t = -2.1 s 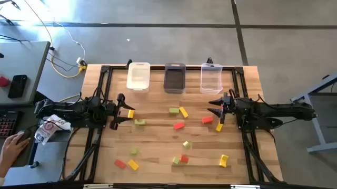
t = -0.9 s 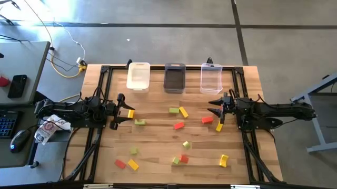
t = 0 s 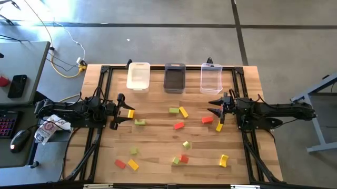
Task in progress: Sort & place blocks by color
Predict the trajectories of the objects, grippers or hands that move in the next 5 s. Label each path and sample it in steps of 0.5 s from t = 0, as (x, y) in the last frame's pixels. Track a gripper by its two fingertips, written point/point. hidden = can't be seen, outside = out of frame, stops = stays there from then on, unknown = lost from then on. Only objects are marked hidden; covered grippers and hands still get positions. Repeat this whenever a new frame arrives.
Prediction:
robot's left gripper: (135, 110)/(133, 119) (135, 110)/(133, 119) (135, 110)/(133, 119) (135, 110)/(133, 119) (133, 107)/(130, 115) (135, 105)/(134, 113) (138, 110)/(138, 118) (139, 117)/(139, 124) (139, 119)/(139, 126) stops

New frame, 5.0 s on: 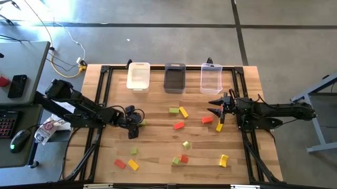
green arch block: (140, 122) (141, 123) (146, 116) (145, 101) (139, 82) (137, 74) (137, 77) (138, 81) (137, 86) (136, 88) hidden
robot's left gripper: (141, 120)/(142, 126) (143, 122)/(143, 125) (148, 117)/(149, 120) (149, 96)/(150, 98) (141, 79)/(143, 80) (137, 74)/(139, 76) (140, 77)/(142, 78) (140, 81)/(142, 82) (140, 81)/(144, 84) (143, 76)/(147, 79) (146, 80)/(149, 83)

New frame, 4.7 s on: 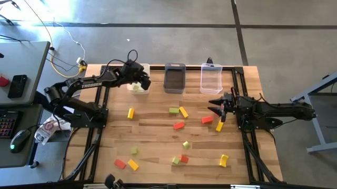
red rectangular block: (207, 120) (207, 120) (207, 120) (207, 120) (207, 120) (207, 120) (205, 118) (202, 112) (204, 95) hidden hidden
robot's left gripper: (145, 74)/(149, 78) (145, 85)/(149, 89) (149, 98)/(151, 103) (149, 103)/(151, 108) (149, 102)/(151, 107) (149, 102)/(151, 107) (149, 102)/(151, 107) (149, 102)/(151, 107) (149, 102)/(151, 107) (149, 102)/(151, 107) (146, 101)/(149, 106)
robot's right gripper: (208, 107)/(208, 102) (209, 106)/(210, 101) (208, 111)/(209, 105) (207, 120)/(208, 113) (208, 124)/(208, 116) (208, 124)/(208, 117) (208, 122)/(208, 119) (203, 116)/(203, 113) (205, 96)/(207, 93) (213, 82)/(215, 80) (212, 82)/(214, 80)

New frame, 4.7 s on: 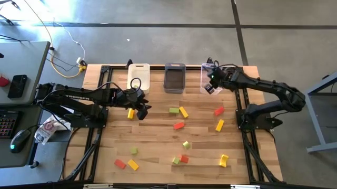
yellow block: (131, 113) (131, 113) (131, 113) hidden hidden hidden hidden hidden hidden (163, 104) (164, 95)
robot's left gripper: (149, 102)/(151, 107) (142, 102)/(146, 106) (135, 106)/(140, 109) (131, 111)/(136, 114) (128, 112)/(133, 114) (128, 112)/(133, 114) (129, 114)/(133, 116) (131, 114)/(134, 115) (147, 111)/(149, 113) (163, 103)/(164, 105) (167, 86)/(168, 88)
robot's right gripper: (213, 80)/(215, 78) (210, 83)/(213, 82) (210, 86)/(212, 84) (209, 87)/(212, 84) (209, 83)/(212, 80) (206, 81)/(210, 79) (207, 84)/(210, 80) (205, 89)/(208, 85) (202, 97)/(205, 93) (200, 105)/(202, 101) (196, 109)/(200, 105)

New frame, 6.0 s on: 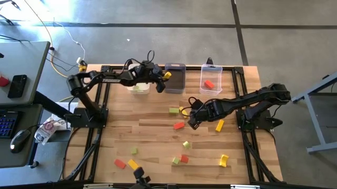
yellow block: (166, 77) (171, 79) (172, 84) (173, 85) (175, 87) stops
robot's left gripper: (167, 76)/(168, 79) (171, 79)/(172, 81) (169, 79)/(172, 83) (167, 77)/(169, 82) (162, 91)/(162, 97) (162, 98)/(162, 104) (160, 96)/(160, 102) stops
robot's right gripper: (194, 116)/(197, 113) (194, 115)/(197, 112) (194, 117)/(197, 114) (198, 127)/(202, 124) (213, 124)/(216, 120) (219, 120)/(219, 113) (220, 116)/(217, 110) (219, 116)/(216, 110) (218, 115)/(216, 108) (218, 115)/(216, 109) (219, 115)/(218, 112)

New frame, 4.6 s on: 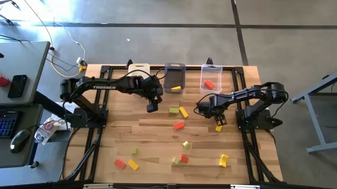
red rectangular block: hidden (220, 111) (218, 109) (216, 95) (214, 81) (212, 75) (212, 79) (213, 83) stops
robot's left gripper: (160, 96)/(160, 102) (160, 96)/(160, 102) (158, 97)/(159, 103) (156, 99)/(156, 105) (154, 103)/(154, 109) (150, 107)/(149, 113) (145, 117)/(144, 124) (138, 129)/(137, 136) (132, 139)/(131, 146) (131, 146)/(130, 154) (133, 147)/(133, 157)
robot's right gripper: (218, 116)/(216, 110) (218, 115)/(218, 112) (214, 112)/(213, 109) (209, 98)/(210, 95) (206, 77)/(209, 75) (210, 73)/(213, 71) (208, 79)/(211, 77) (208, 80)/(212, 77) (207, 77)/(211, 74) (202, 79)/(206, 76) (200, 83)/(204, 79)

